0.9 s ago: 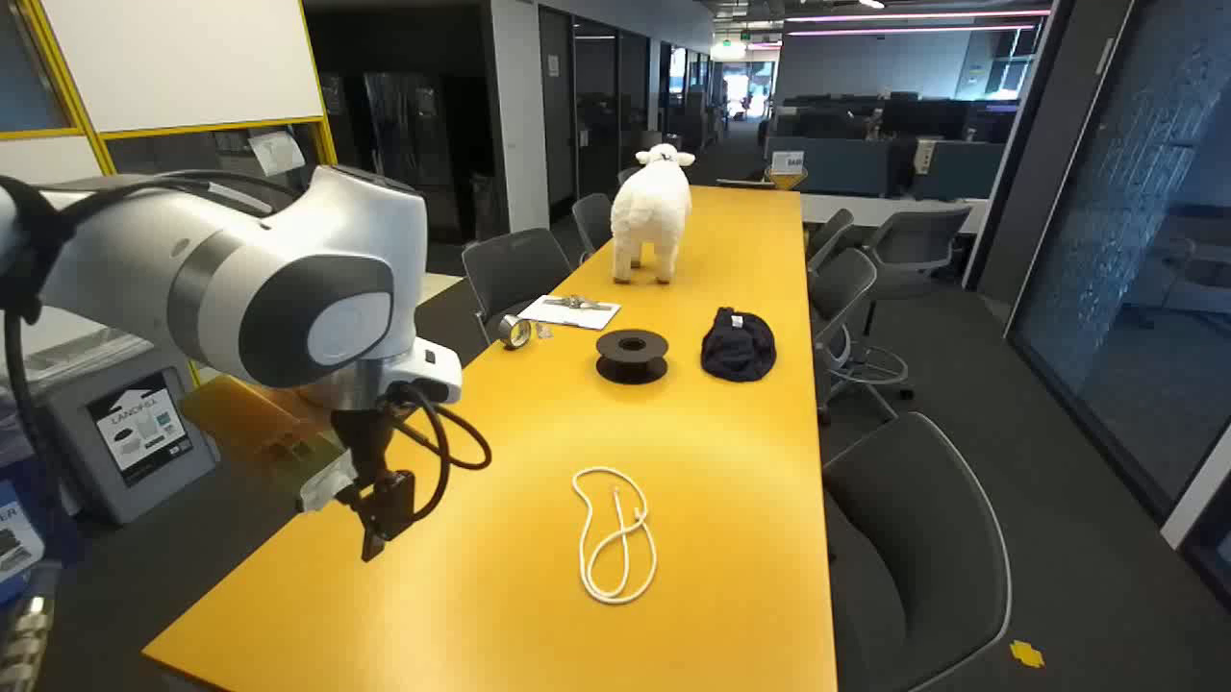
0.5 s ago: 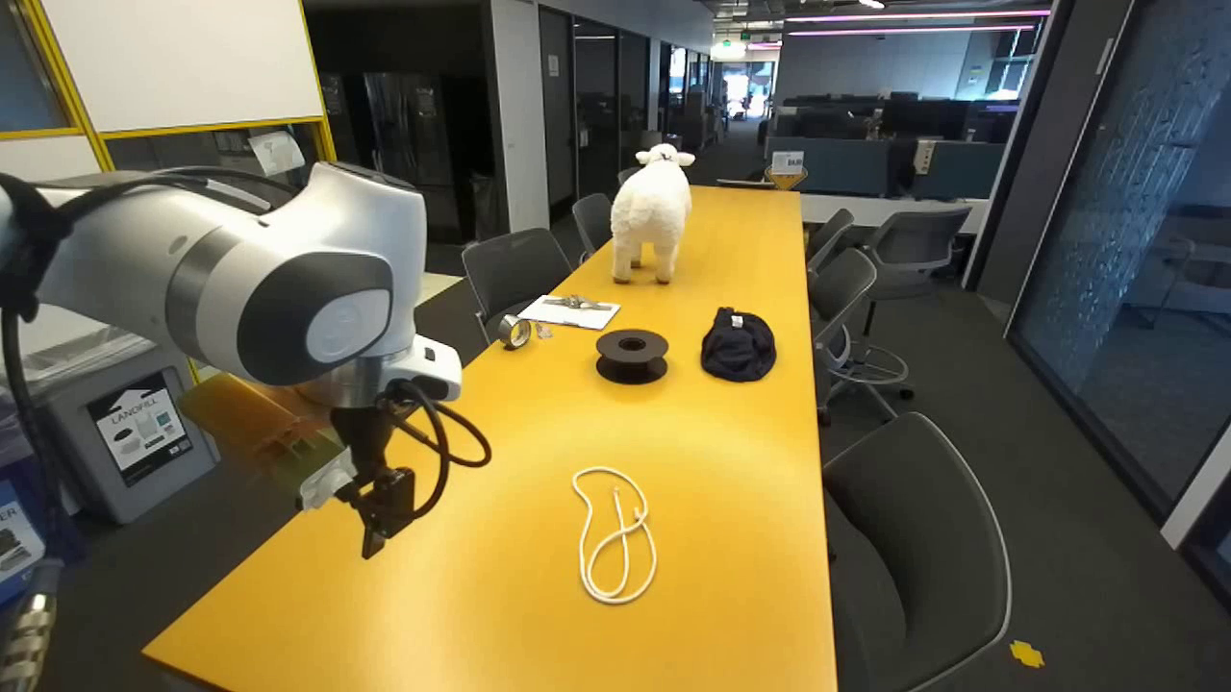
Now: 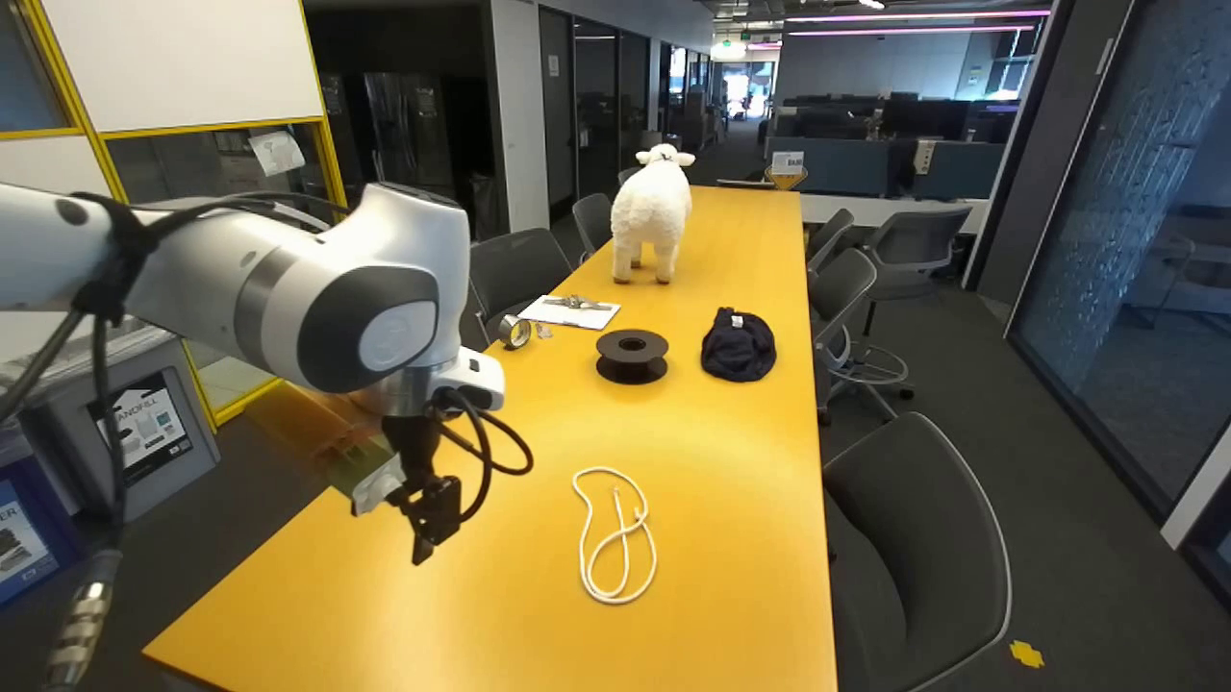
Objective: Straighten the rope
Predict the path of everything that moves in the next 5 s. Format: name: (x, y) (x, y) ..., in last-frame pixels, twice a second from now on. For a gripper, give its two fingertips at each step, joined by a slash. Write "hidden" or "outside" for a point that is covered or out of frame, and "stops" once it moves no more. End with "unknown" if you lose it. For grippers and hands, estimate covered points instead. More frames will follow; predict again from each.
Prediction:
white rope: (615, 536) (615, 536) (615, 536) (615, 536) (615, 536) (615, 536) (615, 536) (615, 536) (617, 539) (619, 530) (619, 486)
gripper: (425, 557)/(368, 514) (535, 526)/(484, 493) (578, 486)/(533, 462) (582, 464)/(546, 438) (582, 466)/(552, 438) (582, 480)/(555, 453) (593, 481)/(564, 460) (594, 483)/(571, 467) (589, 478)/(584, 474) (596, 457)/(593, 455) (603, 380)/(600, 379)

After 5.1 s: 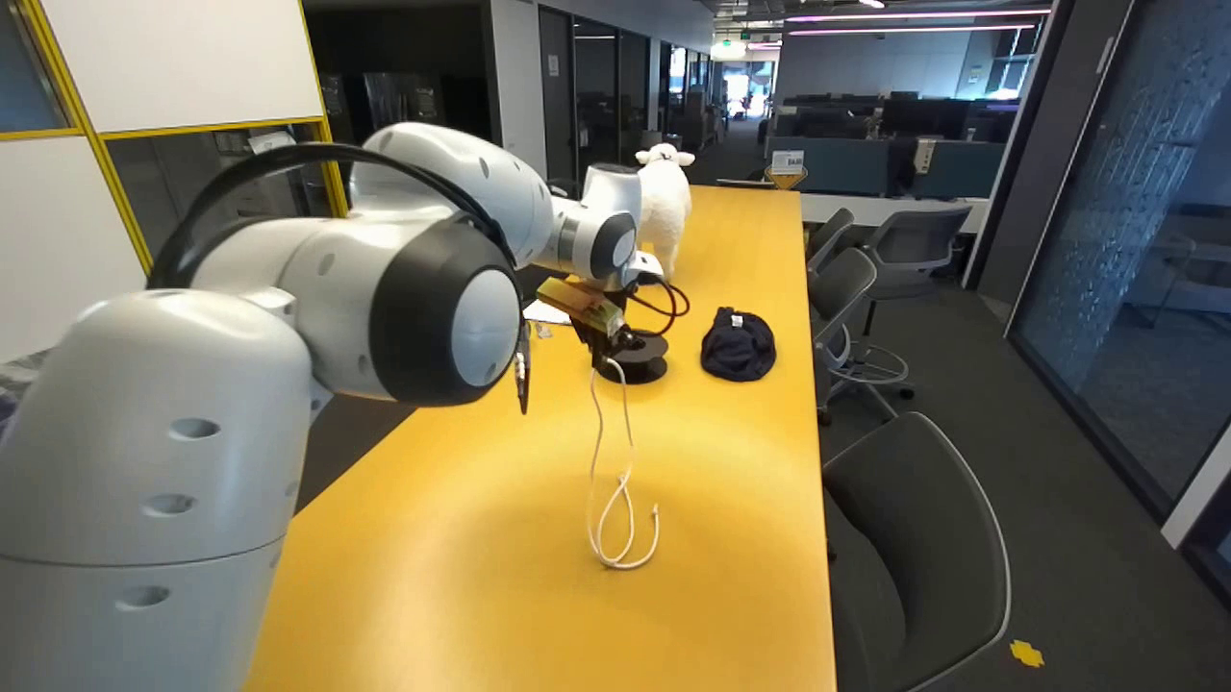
white rope: (619, 479) (618, 428) (584, 408) (548, 391) (548, 378) (627, 429) (643, 503) (649, 542) (654, 575) (660, 611) (660, 611)
gripper: (602, 370)/(599, 368) (588, 301)/(585, 299) (541, 264)/(538, 263) (498, 252)/(494, 251) (540, 232)/(537, 232) (640, 309)/(636, 308) (663, 422)/(659, 420) (678, 507)/(674, 504) (690, 573)/(687, 569) (702, 603)/(682, 573) (662, 571)/(618, 531)

